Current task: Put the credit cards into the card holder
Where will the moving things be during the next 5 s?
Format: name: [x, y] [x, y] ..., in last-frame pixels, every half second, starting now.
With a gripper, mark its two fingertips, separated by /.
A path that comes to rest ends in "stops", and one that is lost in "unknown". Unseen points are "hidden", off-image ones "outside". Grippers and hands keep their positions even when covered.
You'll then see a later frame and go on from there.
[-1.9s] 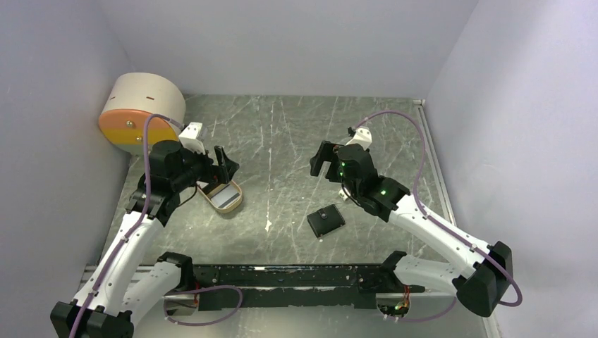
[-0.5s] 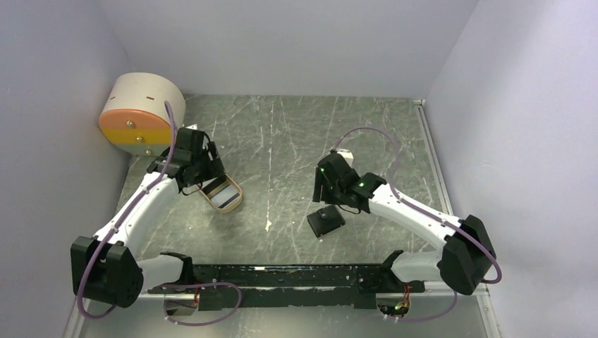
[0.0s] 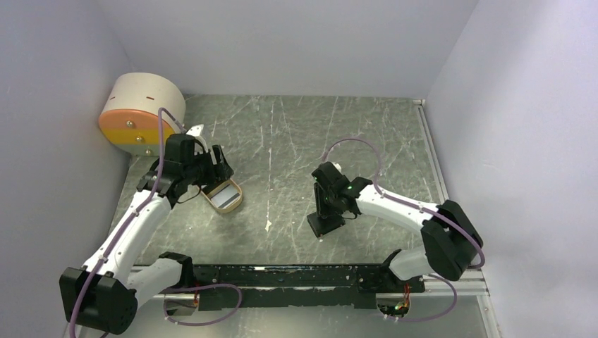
black card holder with blue sleeves: [325, 220] [320, 218] [304, 203] [285, 189] [278, 185] [276, 184] [283, 187] [286, 187] [285, 188] [285, 191] [284, 195]
robot's left gripper: [214, 174]/[232, 171] [219, 173]/[234, 171] [240, 174]/[249, 173] [264, 182]/[275, 184] [272, 182]/[275, 182] [270, 184]/[270, 184] [277, 185]/[278, 185] [280, 186]/[280, 186] [279, 184]/[279, 184] [278, 190]/[279, 190] [277, 193]/[277, 193]
robot's right gripper: [318, 212]/[326, 212] [320, 211]/[320, 211] [308, 195]/[308, 195] [291, 180]/[291, 180] [286, 178]/[286, 178] [292, 178]/[297, 177] [287, 184]/[295, 175] [286, 183]/[289, 179] [290, 177]/[290, 177] [296, 175]/[296, 175] [286, 184]/[295, 176]

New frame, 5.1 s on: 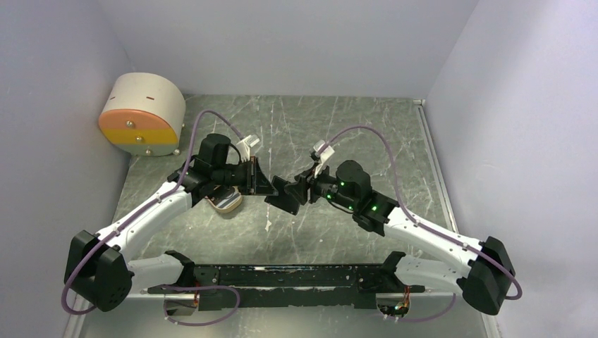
black card holder with blue sleeves: [284, 195] [283, 193] [283, 194] [282, 196] [291, 199] [288, 200] [292, 202] [304, 205] [304, 212] [297, 207] [296, 204]
robot's right gripper: [285, 186]/[294, 177] [281, 191]/[290, 183] [287, 184]/[287, 184] [298, 179]/[298, 179] [298, 193]/[298, 193] [295, 193]/[295, 193] [311, 182]/[311, 182] [316, 179]/[316, 179] [309, 194]/[309, 194] [314, 185]/[314, 185] [324, 185]/[324, 185]

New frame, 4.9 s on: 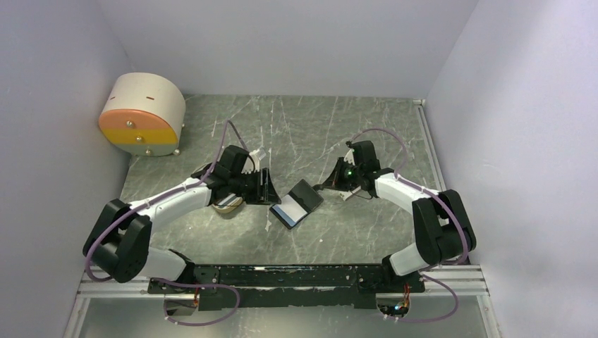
robot's left gripper: [271, 203]/[281, 202] [271, 200]/[280, 198] [268, 197]/[276, 195] [235, 178]/[243, 174] [226, 180]/[235, 176] [226, 182]/[235, 178] [226, 183]/[235, 179] [227, 184]/[236, 180] [229, 185]/[238, 181] [231, 185]/[239, 181] [254, 200]/[263, 196]
robot's right gripper: [323, 185]/[323, 185] [329, 203]/[330, 203] [324, 184]/[339, 186] [284, 193]/[303, 191] [271, 207]/[290, 202] [274, 209]/[293, 203] [280, 206]/[288, 204] [287, 200]/[293, 198] [283, 207]/[302, 202] [292, 203]/[292, 203] [285, 201]/[285, 201]

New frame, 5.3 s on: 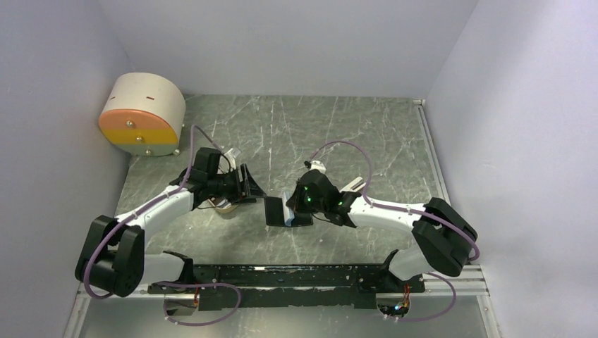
robot's left gripper: [257, 200]/[266, 195] [263, 207]/[271, 203] [266, 210]/[270, 208] [266, 210]/[268, 209] [267, 209]/[269, 209] [268, 209]/[272, 208] [271, 207]/[274, 206] [271, 207]/[271, 207] stops
robot's right gripper: [288, 203]/[289, 203] [289, 203]/[294, 204] [292, 203]/[297, 204] [296, 203]/[299, 204] [302, 206]/[307, 207] [301, 204]/[312, 204] [288, 208]/[299, 208] [288, 204]/[299, 203] [297, 201]/[308, 200] [292, 200]/[306, 200] [285, 207]/[300, 209]

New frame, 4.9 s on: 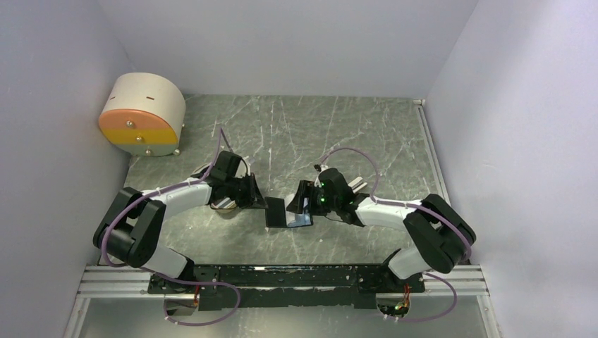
black card holder with blue sleeves: [289, 212] [290, 212] [290, 212] [289, 212] [286, 213] [283, 214] [283, 215] [270, 224] [257, 232] [245, 239] [240, 243]
robot's left gripper: [267, 206]/[267, 206] [269, 205]/[270, 205] [272, 207]/[278, 203] [274, 209]/[280, 206] [273, 207]/[273, 207] [267, 210]/[267, 210] [269, 210]/[269, 210] [255, 221]/[255, 221] [242, 231]/[242, 231] [229, 237]/[229, 237] [225, 242]/[225, 242]
robot's right gripper: [287, 208]/[303, 209] [276, 205]/[286, 206] [281, 211]/[285, 212] [281, 212]/[286, 212] [283, 201]/[290, 201] [277, 189]/[288, 188] [287, 195]/[297, 195] [262, 165]/[272, 159] [236, 177]/[239, 159] [218, 185]/[215, 164] [213, 184]/[208, 165]

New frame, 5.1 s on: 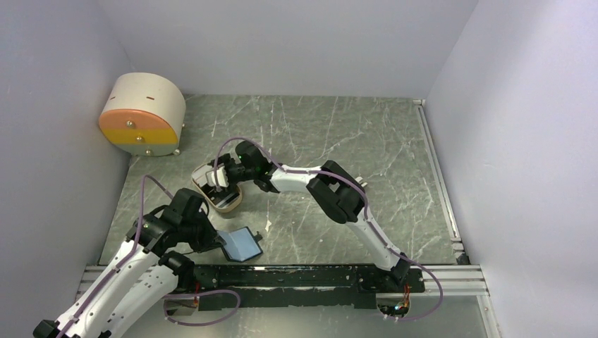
black card holder with blue sleeves: [239, 244] [239, 244] [239, 244] [239, 244] [239, 244] [241, 241] [254, 224] [282, 199] [284, 208] stops
black credit card: [220, 191] [219, 190] [218, 190] [216, 189] [215, 188] [220, 183] [246, 155] [292, 153] [289, 189] [288, 203] [286, 206]
robot's left gripper: [225, 242]/[225, 242] [225, 242]/[225, 242] [225, 242]/[225, 242] [225, 242]/[225, 242] [225, 242]/[225, 242] [226, 240]/[226, 240] [240, 218]/[240, 218] [271, 195]/[271, 195] [268, 208]/[271, 206] [264, 210]/[265, 209] [261, 214]/[263, 213]
robot's right gripper: [213, 184]/[208, 165] [212, 182]/[208, 167] [212, 180]/[210, 170] [211, 177]/[210, 170] [211, 176]/[211, 174] [222, 184]/[222, 184] [249, 148]/[249, 148] [299, 157]/[299, 157] [292, 193]/[292, 193] [290, 200]/[290, 200] [289, 204]/[289, 204]

